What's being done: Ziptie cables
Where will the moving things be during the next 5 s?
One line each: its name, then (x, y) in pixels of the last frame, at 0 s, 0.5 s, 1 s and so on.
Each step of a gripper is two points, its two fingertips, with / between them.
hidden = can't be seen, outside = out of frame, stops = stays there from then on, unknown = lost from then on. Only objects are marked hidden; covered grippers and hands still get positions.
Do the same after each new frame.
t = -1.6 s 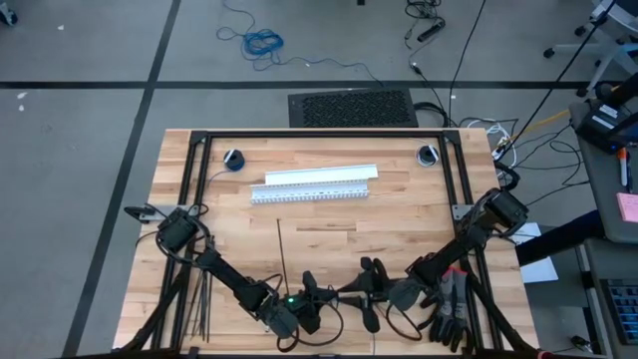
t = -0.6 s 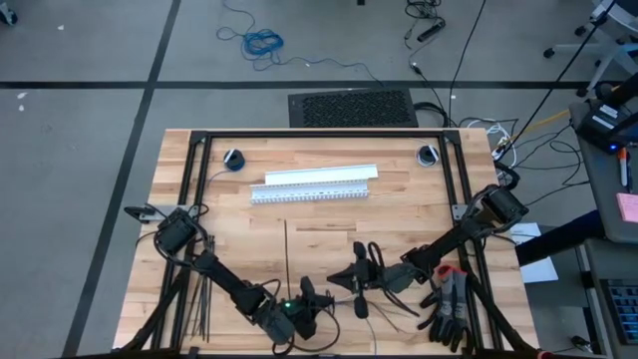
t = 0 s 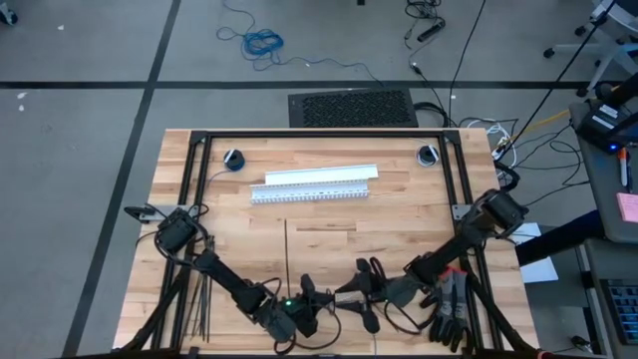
bundle of thin cables: (331, 304) (331, 304) (331, 304) (331, 304) (330, 304) (329, 304) (329, 304) (329, 300) (330, 293) stops
black zip tie: (287, 261) (287, 260) (287, 260) (286, 261) (283, 265) (281, 269) (283, 264) (281, 262) (275, 260) stops
black zip tie: (333, 300) (333, 300) (332, 299) (332, 297) (332, 295) (332, 292) (332, 292) (331, 287) (329, 280) stops
robot's left gripper: (335, 297)/(335, 297) (335, 297)/(335, 297) (335, 296)/(335, 296) (331, 303)/(331, 303) (329, 297)/(330, 303) (324, 290)/(328, 304) (330, 280)/(336, 288) (322, 279)/(328, 285) (326, 269)/(332, 275) (324, 273)/(330, 278) (325, 274)/(331, 279)
robot's right gripper: (336, 306)/(335, 293) (333, 302)/(332, 296) (330, 293)/(330, 293) (327, 280)/(327, 280) (333, 272)/(333, 272) (335, 269)/(335, 269) (335, 270)/(335, 270) (332, 264)/(332, 264) (326, 259)/(326, 259) stops

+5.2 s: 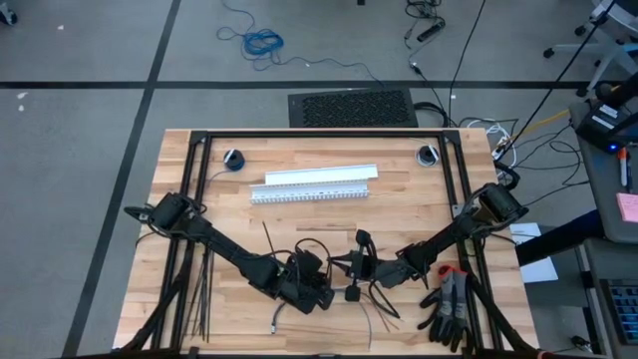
bundle of thin cables: (330, 291) (330, 290) (330, 290) (325, 292) (323, 308) (323, 297) (322, 291) stops
black zip tie: (274, 257) (274, 257) (274, 256) (264, 255) (303, 246) (295, 239) stops
black zip tie: (330, 278) (330, 277) (330, 274) (331, 261) (337, 278) (344, 267) (348, 257) stops
robot's left gripper: (327, 274)/(331, 279) (327, 273)/(331, 276) (328, 277)/(328, 278) (325, 287)/(326, 288) (325, 301)/(326, 301) (329, 292)/(331, 295) (328, 282)/(330, 289) (278, 295)/(279, 301) (274, 290)/(278, 301) (265, 276)/(271, 287) (273, 283)/(278, 295)
robot's right gripper: (327, 259)/(327, 259) (327, 259)/(327, 259) (330, 249)/(330, 249) (337, 227)/(337, 227) (337, 205)/(337, 205) (334, 245)/(334, 245) (346, 288)/(346, 281) (340, 306)/(340, 295) (337, 305)/(338, 289) (339, 300)/(341, 284) (333, 304)/(336, 288)

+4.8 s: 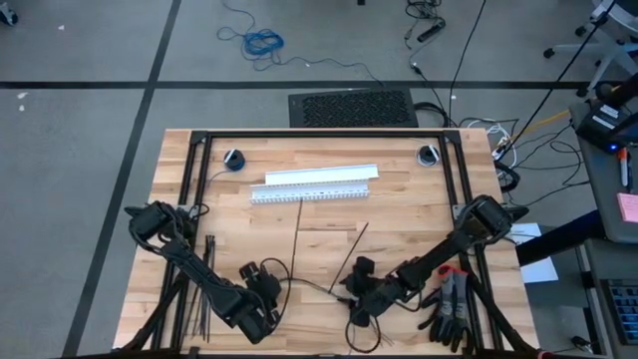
bundle of thin cables: (323, 290) (322, 291) (321, 292) (327, 273) (326, 215) (333, 187) (344, 179) (331, 185) (324, 187) (320, 190) (320, 202)
black zip tie: (296, 238) (298, 242) (299, 246) (313, 228) (311, 185) (317, 163) (328, 135) (306, 146) (299, 150) (293, 158) (290, 169)
black zip tie: (348, 257) (345, 255) (343, 252) (353, 235) (353, 177) (366, 159) (375, 153) (369, 158) (358, 163) (353, 170) (345, 177)
robot's left gripper: (272, 283)/(278, 295) (272, 287)/(273, 290) (274, 286)/(274, 286) (282, 272)/(282, 272) (281, 217)/(281, 217) (289, 177)/(289, 177) (297, 176)/(297, 176) (278, 183)/(278, 183) (267, 184)/(267, 184) (266, 188)/(266, 188) (276, 203)/(276, 203)
robot's right gripper: (337, 300)/(340, 284) (338, 300)/(340, 290) (347, 299)/(347, 299) (356, 276)/(356, 276) (356, 212)/(356, 212) (368, 174)/(368, 174) (373, 176)/(373, 176) (351, 185)/(351, 185) (340, 189)/(340, 188) (340, 194)/(340, 186) (345, 208)/(345, 204)

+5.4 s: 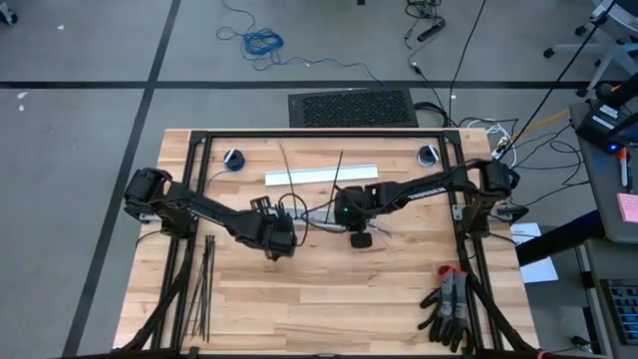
black zip tie: (334, 186) (329, 188) (330, 188) (327, 189) (327, 189) (318, 188) stops
robot's left gripper: (276, 221)/(276, 221) (269, 212)/(269, 212) (269, 217)/(269, 221) (267, 202)/(268, 211) (275, 213)/(276, 222) (270, 202)/(271, 211) (268, 200)/(269, 209) (266, 197)/(266, 205) (267, 195)/(267, 203) (267, 193)/(268, 202) (261, 191)/(262, 199)
robot's right gripper: (346, 227)/(345, 223) (350, 230)/(349, 226) (350, 230)/(349, 226) (350, 230)/(349, 226) (351, 230)/(350, 226) (351, 230)/(350, 226) (355, 227)/(354, 222) (380, 230)/(380, 226) (383, 233)/(382, 228) (387, 231)/(387, 231) (395, 228)/(395, 228)

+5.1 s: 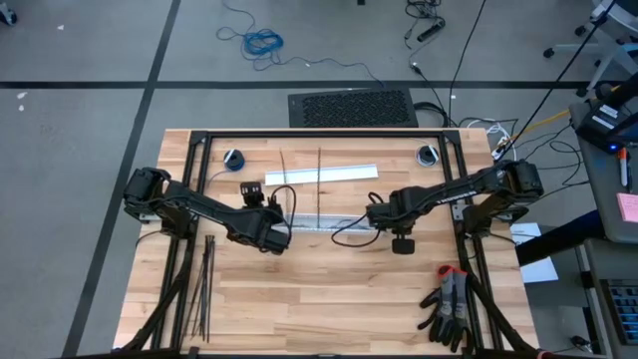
bundle of thin cables: (319, 224) (323, 224) (323, 224) (323, 224) (323, 224) (323, 224) (320, 224) (322, 225) (324, 227) (323, 236) (321, 242)
black zip tie: (285, 185) (299, 185) (300, 185) (300, 185) (301, 185) (302, 185) (311, 189) (306, 188) (307, 190) (306, 206) (306, 217)
black zip tie: (319, 187) (329, 189) (329, 189) (329, 189) (329, 189) (328, 189) (325, 189) (327, 189) (328, 192) (325, 200) (321, 207)
white slotted cable duct: (320, 222) (320, 223) (320, 223) (320, 223) (320, 223) (320, 223) (320, 223) (321, 223) (322, 226) (324, 235) (326, 241)
robot's left gripper: (259, 190)/(260, 199) (262, 192)/(264, 200) (263, 220)/(269, 228) (266, 224)/(272, 232) (265, 234)/(271, 241) (264, 228)/(265, 230) (261, 218)/(261, 219) (264, 228)/(264, 229) (268, 235)/(270, 239) (269, 246)/(272, 255) (274, 251)/(277, 260)
robot's right gripper: (400, 228)/(400, 228) (399, 229)/(399, 229) (397, 229)/(397, 229) (395, 229)/(395, 229) (395, 229)/(395, 229) (394, 229)/(394, 229) (394, 229)/(394, 229) (395, 229)/(395, 229) (395, 230)/(395, 228) (397, 236)/(397, 229) (387, 239)/(386, 232)

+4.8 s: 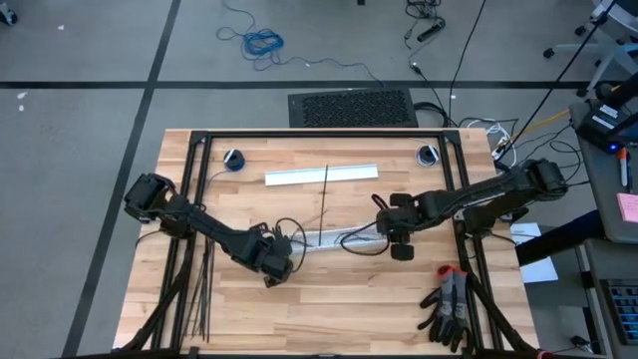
black zip tie: (308, 221) (304, 211) (298, 209) (297, 208) (300, 207) (301, 209) (300, 214) stops
robot's left gripper: (275, 248)/(278, 257) (276, 256)/(279, 266) (273, 250)/(276, 260) (274, 250)/(277, 259) (271, 237)/(274, 246) (286, 231)/(287, 240) (291, 240)/(292, 246) (292, 250)/(292, 253) stops
robot's right gripper: (389, 236)/(389, 229) (364, 244)/(364, 236) (328, 248)/(328, 245) (307, 243)/(307, 243) (314, 243)/(314, 243) (317, 248)/(317, 248) stops

